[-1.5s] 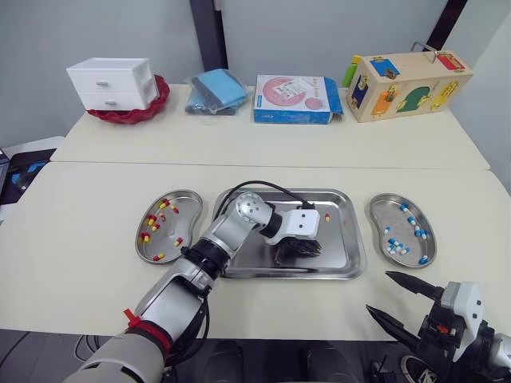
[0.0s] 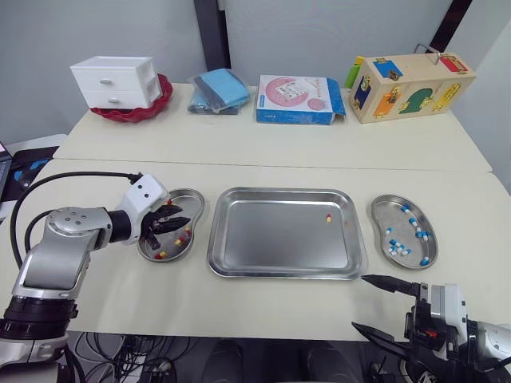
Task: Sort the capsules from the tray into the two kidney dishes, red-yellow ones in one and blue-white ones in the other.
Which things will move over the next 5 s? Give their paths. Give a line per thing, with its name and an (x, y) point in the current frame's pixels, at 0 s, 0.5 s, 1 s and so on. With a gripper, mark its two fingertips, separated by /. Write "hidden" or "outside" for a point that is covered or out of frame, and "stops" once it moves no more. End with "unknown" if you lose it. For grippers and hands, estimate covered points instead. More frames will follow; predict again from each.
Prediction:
left gripper: (183, 209)/(191, 219) (175, 199)/(196, 225) (101, 187)/(131, 199) (79, 189)/(112, 200) (123, 183)/(148, 202) (249, 178)/(256, 209) (316, 190)/(320, 220) (331, 200)/(338, 230) (333, 208)/(339, 230) (332, 214)/(336, 228) (331, 215)/(334, 227)
right gripper: (361, 277)/(351, 322) (362, 278)/(351, 322) (363, 278)/(353, 321) (367, 276)/(354, 317) (367, 275)/(353, 315) (365, 277)/(348, 314) (367, 277)/(346, 311) stops

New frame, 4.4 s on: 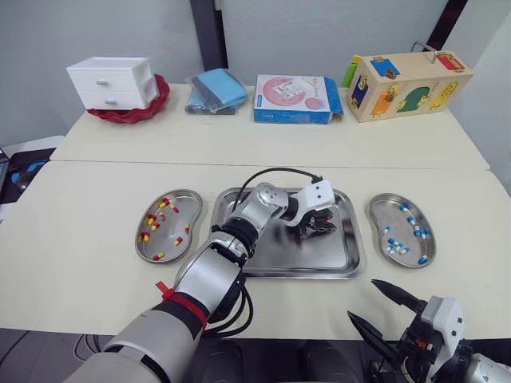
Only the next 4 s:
red-yellow capsule: (327, 217) (329, 219) hidden hidden hidden (188, 211) (186, 207) (184, 202) (179, 203)
left gripper: (333, 214)/(337, 228) (330, 215)/(333, 227) (331, 218)/(333, 225) (331, 218)/(333, 225) (275, 214)/(278, 221) (204, 210)/(209, 216) (179, 206)/(193, 218) (166, 202)/(191, 222) (130, 212)/(154, 232)
right gripper: (371, 280)/(347, 310) (370, 278)/(346, 309) (369, 277)/(346, 308) (373, 274)/(348, 304) (365, 277)/(346, 313) (354, 282)/(342, 325) (352, 279)/(342, 323) (352, 274)/(343, 318) (390, 266)/(378, 304)

